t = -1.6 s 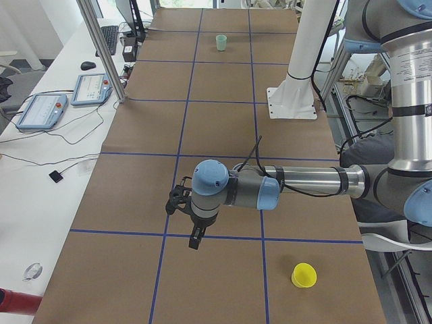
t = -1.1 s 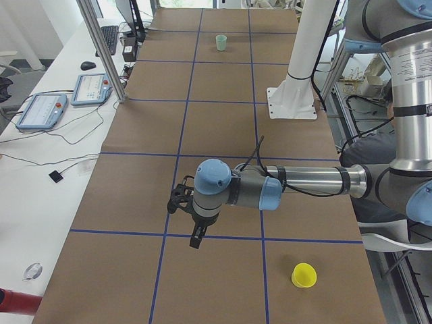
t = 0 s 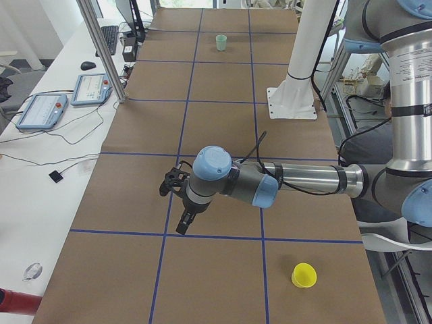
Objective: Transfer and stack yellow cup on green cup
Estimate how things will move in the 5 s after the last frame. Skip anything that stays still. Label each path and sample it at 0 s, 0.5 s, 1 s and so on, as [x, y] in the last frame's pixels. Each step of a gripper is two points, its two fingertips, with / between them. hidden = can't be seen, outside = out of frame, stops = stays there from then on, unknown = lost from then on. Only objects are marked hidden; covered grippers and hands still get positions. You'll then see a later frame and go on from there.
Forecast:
robot's left gripper: [182, 230]/[194, 208] [178, 228]/[191, 206] [171, 230]/[179, 206] [163, 238]/[162, 213] [164, 257]/[154, 234] [184, 282]/[162, 266] [218, 288]/[188, 285] [258, 278]/[229, 289] [268, 251]/[248, 271] [270, 240]/[257, 263] [274, 240]/[266, 264]
robot's right gripper: [224, 6]/outside [228, 7]/[226, 2] [232, 8]/[230, 3] stops

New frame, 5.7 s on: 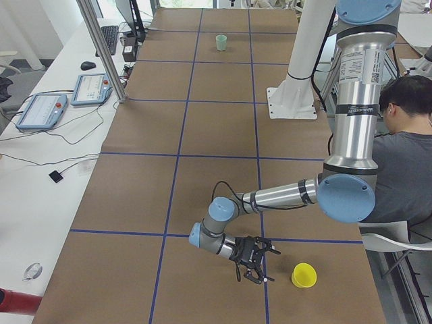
yellow cup: [304, 276] [304, 276] [304, 276] [305, 277] [306, 277] [307, 278] [309, 281] [311, 283] [313, 284] [315, 287] [302, 298]
robot's left gripper: [280, 255]/[275, 280] [291, 263]/[288, 289] [296, 263]/[296, 288] [300, 263]/[302, 289] [306, 267]/[310, 293] [309, 269]/[313, 295] [310, 272]/[313, 292] [311, 272]/[313, 291] [316, 272]/[318, 292] [323, 278]/[322, 299] [319, 290]/[313, 311]

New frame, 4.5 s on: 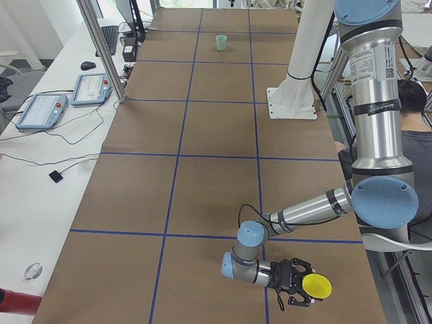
yellow cup: [316, 286] [303, 298] [289, 310] [261, 315] [230, 318] [207, 316] [189, 312] [173, 295] [158, 275] [144, 255] [142, 220]
robot's left gripper: [323, 278]/[322, 299] [319, 290]/[313, 311] [305, 310]/outside outside outside outside outside/[177, 321] [175, 314]/[161, 302] [154, 291]/[143, 277] [143, 270]/[138, 255] [139, 234]/[140, 219]

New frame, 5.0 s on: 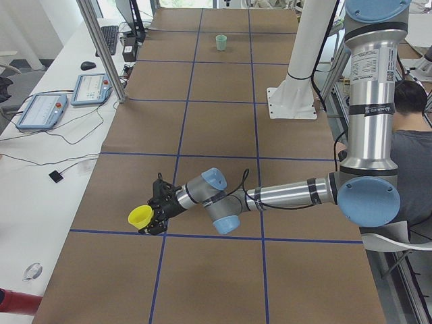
yellow cup: [142, 218] [151, 179] [162, 149] [175, 125] [187, 107] [198, 90] [202, 80] [206, 70] [207, 69] stops
robot's left gripper: [139, 232]/[140, 216] [145, 189]/[151, 175] [157, 150]/[168, 140] [169, 131]/[182, 125] [180, 114]/[193, 110] [192, 96]/[206, 94] [202, 82]/[214, 81] [201, 77]/[213, 75] [201, 75]/[213, 74] stops
robot's right gripper: [228, 9]/[225, 4] [227, 9]/[225, 4] [226, 8]/[224, 4] [222, 7]/[219, 3] [219, 6]/[216, 3] [209, 5]/[207, 5] [202, 12]/[201, 13] [202, 24]/[203, 25] [208, 43]/[209, 43] [212, 52]/[213, 51] [210, 58]/[211, 56]

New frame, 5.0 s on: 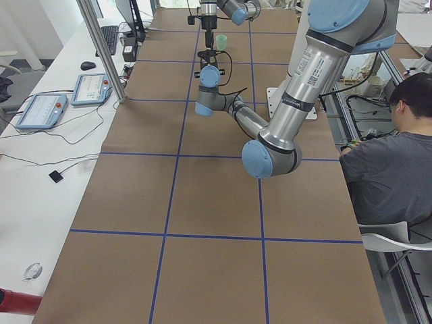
yellow cup: [209, 67] [209, 67] [210, 67] [211, 67] [211, 67] [211, 67] [211, 67] [211, 67] [210, 67] [206, 64] [196, 57]
robot's right gripper: [209, 58]/[211, 56] [209, 61]/[211, 59] [211, 65]/[213, 63] [211, 68]/[213, 65] [212, 69]/[213, 67] [212, 69]/[212, 68] [212, 69]/[212, 68] [211, 69]/[211, 69] [211, 68]/[211, 68] [208, 65]/[208, 65] [197, 56]/[197, 56]

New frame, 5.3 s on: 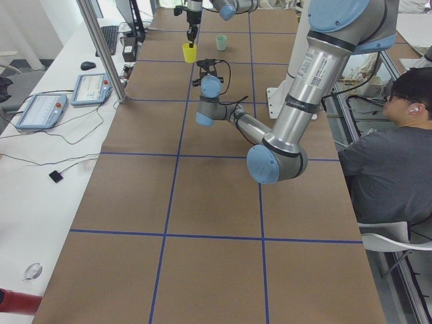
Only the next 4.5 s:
yellow cup: [190, 53] [185, 43] [188, 37] [191, 31] [193, 25] [204, 24] [215, 24] [219, 26] [220, 29] [221, 32]
robot's left gripper: [198, 82]/[215, 80] [180, 101]/[196, 97] [152, 127]/[169, 119] [133, 163]/[153, 154] [141, 212]/[158, 196] [158, 236]/[172, 215] [171, 240]/[183, 219] [179, 241]/[189, 219] stops
robot's right gripper: [191, 49]/[191, 49] [187, 40]/[187, 40] [187, 34]/[187, 33] [188, 29]/[188, 29] [193, 22]/[193, 22] [206, 20]/[206, 20] [216, 21]/[216, 21] [221, 25]/[221, 25] [222, 28]/[222, 28] [221, 29]/[221, 29]

